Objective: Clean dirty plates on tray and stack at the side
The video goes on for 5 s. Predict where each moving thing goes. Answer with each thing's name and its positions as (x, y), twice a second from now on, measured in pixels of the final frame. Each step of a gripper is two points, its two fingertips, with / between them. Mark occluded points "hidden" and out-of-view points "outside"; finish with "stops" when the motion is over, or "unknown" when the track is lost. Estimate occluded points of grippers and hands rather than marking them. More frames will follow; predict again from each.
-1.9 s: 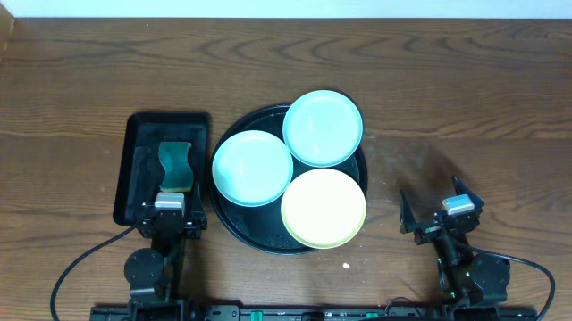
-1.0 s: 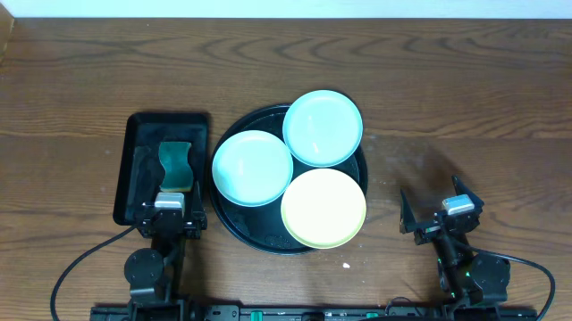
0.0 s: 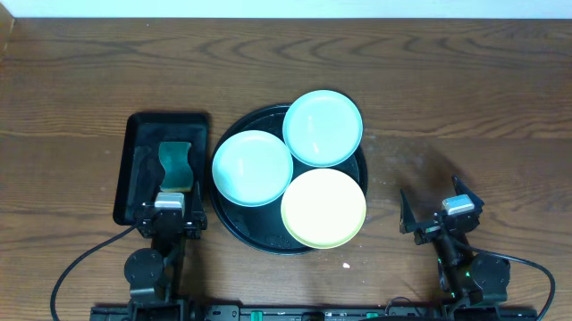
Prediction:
robot's left gripper: (158, 182)/(195, 184) (158, 183)/(195, 184) (149, 173)/(189, 175) (142, 150)/(183, 151) (154, 138)/(198, 137) (131, 148)/(171, 137) (125, 151)/(164, 138) (125, 151)/(164, 138) (126, 149)/(163, 137) (152, 160)/(178, 155) (168, 169)/(186, 166)
robot's right gripper: (401, 189)/(450, 176) (403, 186)/(453, 173) (407, 173)/(458, 159) (388, 132)/(431, 119) (367, 108)/(396, 104) (305, 143)/(321, 142) (292, 160)/(301, 159) (291, 166)/(296, 165) (291, 164)/(291, 164) stops

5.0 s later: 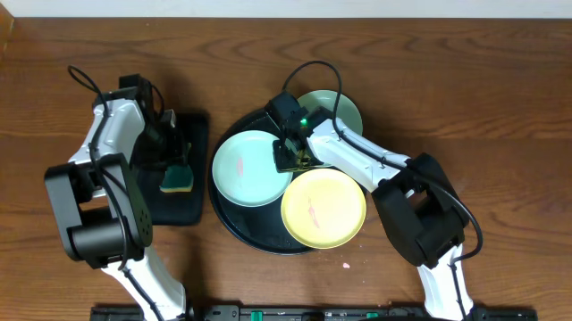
green and yellow sponge: (176, 167) (178, 167) (186, 154) (212, 154) (240, 166) (245, 173) (235, 174) (237, 169) (247, 168) (225, 154) (177, 146)
robot's left gripper: (168, 169)/(186, 166) (178, 165)/(180, 165) (163, 142)/(165, 141) (216, 148)/(218, 148) (240, 164)/(242, 164) (235, 164)/(237, 163) (251, 175)/(253, 175) (237, 157)/(239, 157) (256, 159)/(258, 159) (219, 143)/(221, 143) (164, 132)/(166, 132)

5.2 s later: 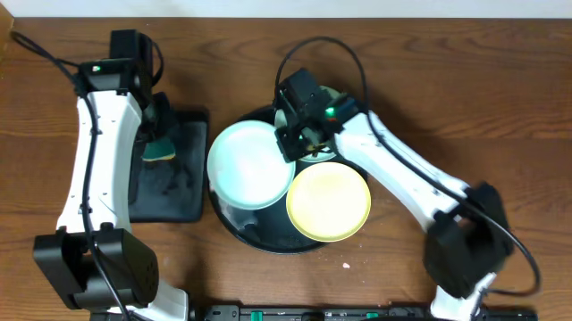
mint green plate: (251, 165) (261, 152) (273, 134) (264, 136) (355, 99) (441, 131) (423, 150) (419, 154) stops
yellow plate: (328, 202) (328, 202) (328, 202) (328, 202) (328, 202) (328, 202) (328, 202) (328, 202) (328, 202) (303, 195) (262, 186)
robot's right gripper: (289, 145)/(289, 145) (300, 132)/(300, 132) (294, 124)/(294, 124) (295, 124)/(295, 124) (401, 95)/(401, 95) (485, 133)/(485, 133) (453, 160)/(464, 163) (382, 158)/(397, 156) (363, 193)/(370, 191) (348, 190)/(348, 190) (294, 180)/(294, 180)

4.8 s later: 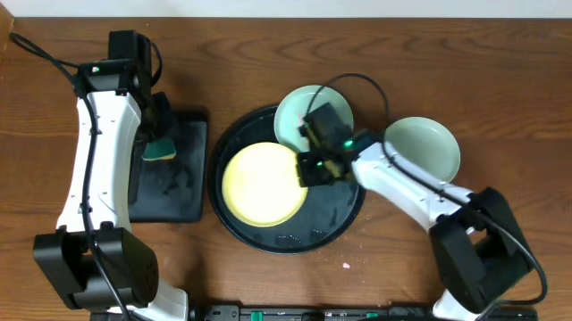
green and yellow sponge: (159, 143) (167, 140) (200, 158) (233, 176) (256, 191) (242, 194) (256, 189) (227, 177) (197, 138) (158, 141) (158, 141)
yellow plate: (265, 185) (257, 189) (257, 189) (257, 189) (257, 189) (254, 187) (255, 188) (255, 185) (256, 187) (283, 169) (298, 155)
robot's left gripper: (151, 134)/(154, 133) (161, 132)/(163, 131) (196, 154)/(199, 154) (242, 178)/(244, 177) (268, 191)/(270, 191) (235, 190)/(238, 189) (259, 184)/(261, 184) (223, 172)/(226, 172) (188, 129)/(190, 128) (150, 133)/(152, 132) (150, 133)/(152, 132)
robot's right gripper: (303, 175)/(303, 175) (290, 184)/(299, 184) (296, 182)/(296, 182) (296, 182)/(296, 182) (296, 182)/(296, 182) (294, 183)/(294, 183) (294, 182)/(294, 182) (294, 182)/(294, 182) (296, 177)/(296, 177) (318, 145)/(318, 145) (321, 131)/(321, 131)

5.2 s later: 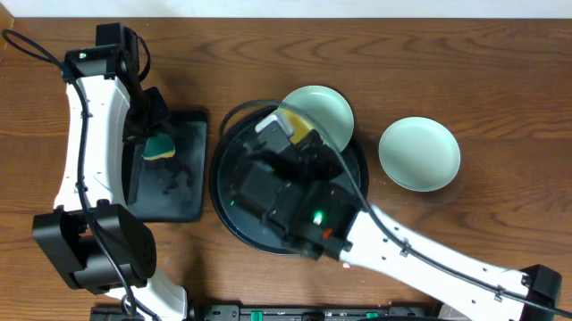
yellow plate: (304, 149) (308, 151) (307, 159) (318, 167) (328, 174) (328, 174) (328, 174) (330, 169) (397, 149) (425, 147) (420, 152)
robot's right gripper: (314, 133)/(314, 133) (315, 135)/(315, 135) (336, 133)/(336, 133) (409, 118)/(409, 118) (377, 148)/(389, 148) (355, 158)/(364, 155) (364, 158)/(364, 158) (369, 155)/(369, 155) (466, 139)/(466, 139) (467, 154)/(469, 155) (426, 143)/(440, 146)

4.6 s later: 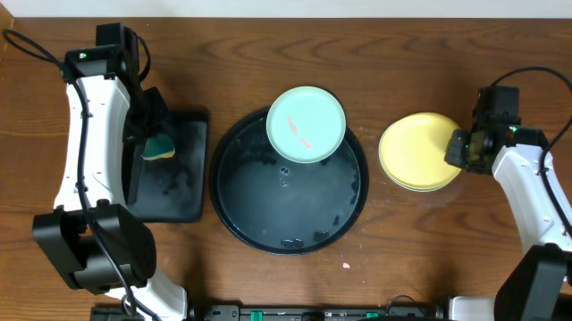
green and yellow sponge: (158, 141) (158, 141) (158, 141) (158, 141) (158, 141) (172, 140) (220, 137) (255, 154) (274, 163) (285, 167) (261, 171)
mint green plate: (307, 124) (307, 124) (307, 124) (304, 126) (296, 134) (282, 154) (278, 160) stops
robot's left gripper: (150, 133)/(152, 132) (150, 133)/(152, 132) (150, 133)/(153, 132) (150, 133)/(153, 132) (150, 133)/(153, 132) (162, 131)/(164, 130) (215, 122)/(218, 122) (252, 150)/(255, 149) (269, 163)/(271, 162) (287, 158)/(289, 158) (254, 170)/(256, 169)
robot's right gripper: (462, 155)/(467, 156) (418, 129)/(434, 132) (343, 88)/(365, 82) (333, 108)/(335, 108) (335, 121)/(335, 121) (317, 155)/(317, 155) stops

